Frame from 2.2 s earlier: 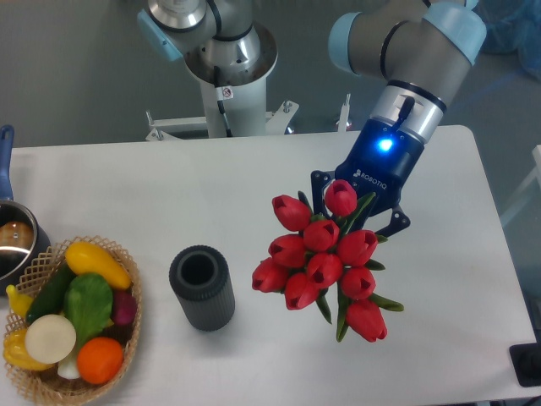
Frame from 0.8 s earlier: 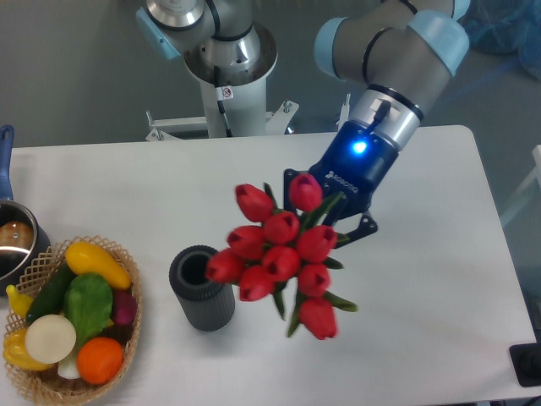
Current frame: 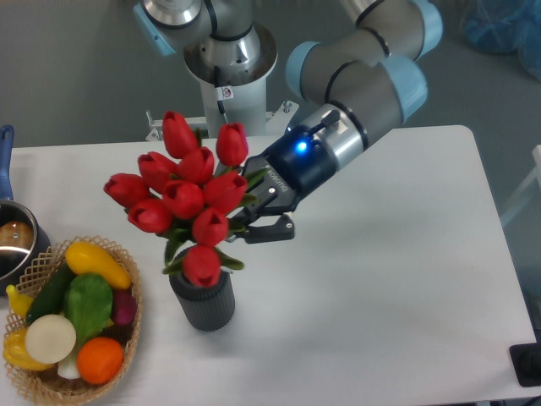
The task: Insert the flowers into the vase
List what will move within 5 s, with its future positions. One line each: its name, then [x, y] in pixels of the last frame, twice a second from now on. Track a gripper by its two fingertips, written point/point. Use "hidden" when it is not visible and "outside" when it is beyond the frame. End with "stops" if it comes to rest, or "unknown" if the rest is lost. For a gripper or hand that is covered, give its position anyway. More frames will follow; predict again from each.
red tulip bouquet: [183, 201] [174, 190] [177, 187] [187, 191] [195, 202] [195, 212] [198, 226] [202, 240] [204, 246] [206, 252] [208, 257]
gripper: [199, 246]/[191, 236] [179, 234]/[172, 224] [178, 231]/[171, 221] [184, 236]/[177, 226] [192, 242]/[186, 232] [189, 248]/[183, 237] [190, 253]/[183, 243] [194, 266]/[188, 255] [196, 270]/[190, 260] [200, 272]/[193, 261] [203, 276]/[196, 266]

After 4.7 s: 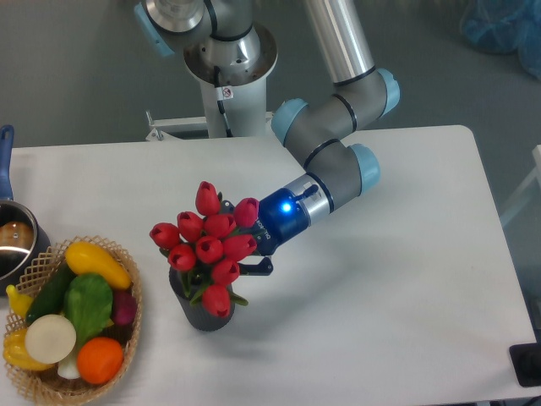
red tulip bouquet: [207, 255] [208, 259] [208, 261] [212, 260] [225, 255] [229, 250] [219, 242] [211, 252] [187, 270] [180, 274] [179, 275]
gripper: [202, 274]/[195, 263] [204, 278]/[197, 266] [205, 280]/[197, 269] [208, 283]/[197, 266] [208, 283]/[196, 266] [213, 285]/[201, 266] [208, 280]/[193, 258] [206, 282]/[187, 254] [217, 290]/[188, 247] [229, 289]/[197, 245] [308, 275]/[265, 238]

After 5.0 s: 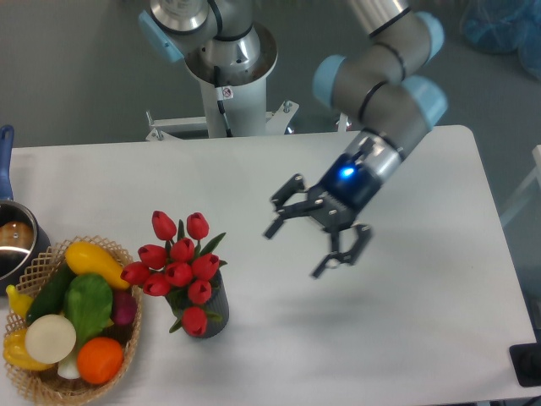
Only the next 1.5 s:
red tulip bouquet: [179, 275] [179, 275] [177, 266] [176, 260]
gripper: [308, 275]/[265, 238] [442, 233]/[385, 213] [523, 146]/[467, 140] [522, 38]/[469, 30]

